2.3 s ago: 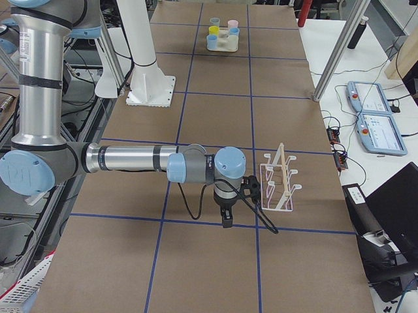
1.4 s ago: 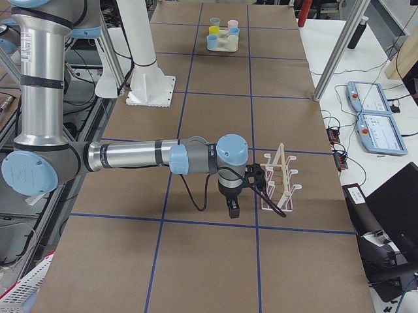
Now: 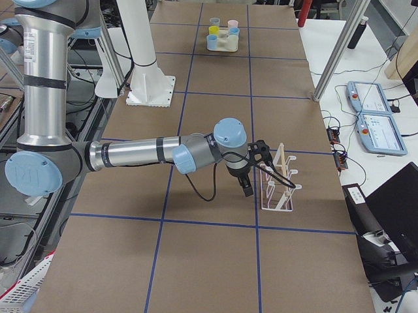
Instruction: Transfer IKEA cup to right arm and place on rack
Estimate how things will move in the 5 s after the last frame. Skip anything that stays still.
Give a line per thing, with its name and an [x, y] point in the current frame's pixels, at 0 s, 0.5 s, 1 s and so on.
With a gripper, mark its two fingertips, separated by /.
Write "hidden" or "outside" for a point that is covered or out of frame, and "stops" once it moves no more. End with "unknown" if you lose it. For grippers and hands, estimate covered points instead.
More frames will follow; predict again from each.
pink cup: [233, 26] [233, 26] [233, 26] [233, 26] [233, 26] [233, 25] [237, 19] [241, 15] [246, 14] [251, 12] [251, 19]
robot's left gripper: outside [240, 0]/[238, 5] [237, 8]/[235, 13] [235, 14]/[232, 20] [234, 19]/[233, 23] [234, 22]/[234, 22] [235, 19]/[235, 19] [242, 5]/[242, 5] [249, 0]/[249, 0] [252, 3]/[252, 3] [250, 14]/[250, 14]
robot's right gripper: [240, 170]/[248, 191] [241, 143]/[248, 161] [237, 123]/[242, 139] [236, 117]/[241, 131] [235, 116]/[240, 131] [235, 116]/[240, 131] [237, 115]/[243, 129] [244, 109]/[251, 122] [250, 94]/[259, 106] [247, 81]/[259, 90] [245, 71]/[258, 78]

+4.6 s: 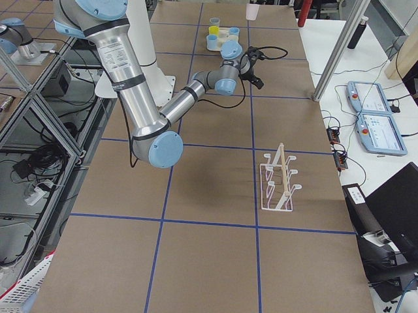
pink cup: [252, 12] [250, 22] [249, 27] [247, 32] [246, 36] [244, 37] [242, 38] [242, 39] [242, 40] [247, 44] [257, 50]
robot's left gripper: [251, 6]/[251, 6] [250, 16]/[250, 16] [252, 20]/[252, 20] [248, 27]/[248, 27] [245, 31]/[245, 31] [242, 34]/[242, 34] [241, 35]/[241, 35] [241, 35]/[241, 35] [241, 35]/[241, 35] [243, 31]/[247, 30] [258, 30]/[263, 30]
robot's right gripper: [247, 79]/[260, 87] [244, 67]/[257, 74] [239, 62]/[251, 68] [235, 52]/[247, 56] [234, 46]/[247, 50] [235, 43]/[248, 46] [236, 42]/[247, 45] [237, 42]/[247, 45] [238, 44]/[248, 46] [240, 47]/[250, 49] [251, 54]/[261, 55]

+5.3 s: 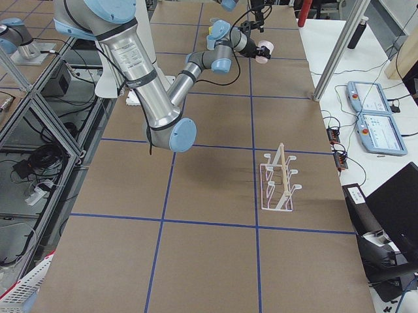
pink cup: [264, 52] [278, 69] [297, 98] [314, 127] [314, 150] [312, 154] [308, 161] [303, 168] [301, 168] [297, 171] [292, 177]
robot's left gripper: [260, 29]/[262, 32] [258, 23]/[257, 28] [257, 22]/[255, 27] stops
robot's right gripper: [260, 59]/[270, 58] [278, 78]/[290, 72] [298, 110]/[312, 99] [312, 142]/[324, 130] [315, 156]/[324, 146] [311, 163]/[320, 153] [308, 170]/[317, 159] [304, 173]/[313, 162] [302, 175]/[310, 165] [300, 174]/[309, 163] [297, 173]/[309, 159]

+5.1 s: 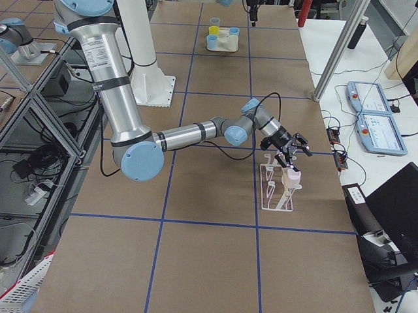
light blue cup: [234, 34] [234, 34] [234, 34] [234, 34] [234, 34] [234, 34] [234, 33] [237, 28] [241, 23] [245, 21] [250, 22]
robot's left gripper: [256, 21]/[254, 26] [254, 15]/[252, 20] [245, 6]/[242, 12] [234, 8]/[232, 14] [232, 20]/[229, 26] [233, 25]/[230, 30] [233, 29]/[231, 33] [232, 31]/[232, 31] [238, 22]/[238, 22] [246, 15]/[246, 15] [254, 14]/[255, 14]
robot's right gripper: [298, 172]/[309, 158] [298, 155]/[311, 139] [280, 132]/[298, 124] [261, 107]/[275, 113] [245, 100]/[258, 109] [244, 99]/[256, 109] [243, 100]/[255, 109] [243, 100]/[255, 109] [241, 100]/[254, 108] [242, 93]/[255, 101] [242, 78]/[257, 83]

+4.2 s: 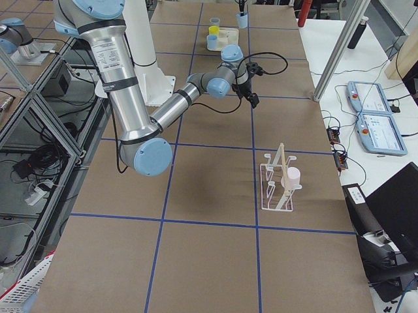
light blue cup: [242, 20] [247, 21] [252, 22] [253, 25] [248, 31] [243, 39] [241, 42] stops
robot's left gripper: [242, 17]/[242, 17] [250, 13]/[250, 13] [255, 17]/[255, 17] [251, 23]/[251, 23] [245, 30]/[245, 29] [242, 37]/[242, 37] [240, 41]/[240, 41] [237, 43]/[237, 43] stops
robot's right gripper: [241, 98]/[254, 107] [242, 87]/[256, 94] [243, 75]/[258, 79] [242, 70]/[256, 74] [237, 61]/[251, 64] [233, 54]/[246, 57] [231, 49]/[244, 52] [232, 48]/[245, 51] [235, 49]/[246, 52] stops

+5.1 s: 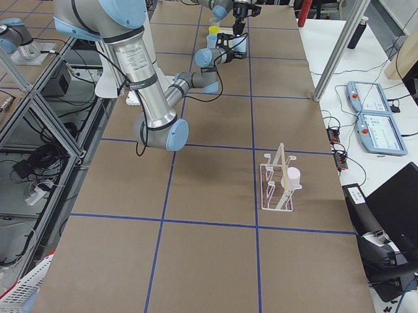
light blue cup: [240, 44] [242, 50] [245, 55] [259, 60] [276, 83] [294, 118] [312, 153] [319, 173] [316, 182] [313, 187] [310, 188]
robot's left gripper: [237, 43]/[237, 43] [236, 43]/[239, 42] [242, 37]/[246, 34] [255, 27]/[259, 26] [259, 22]/[260, 24] [257, 20]/[256, 23] stops
robot's right gripper: [236, 51]/[246, 53] [236, 52]/[245, 54] [240, 59]/[250, 60] [252, 66]/[262, 67] [269, 84]/[281, 84] [283, 126]/[298, 121] [304, 162]/[319, 151] [324, 186]/[337, 173] [320, 196]/[331, 184] [315, 195]/[326, 184] [312, 197]/[322, 186]

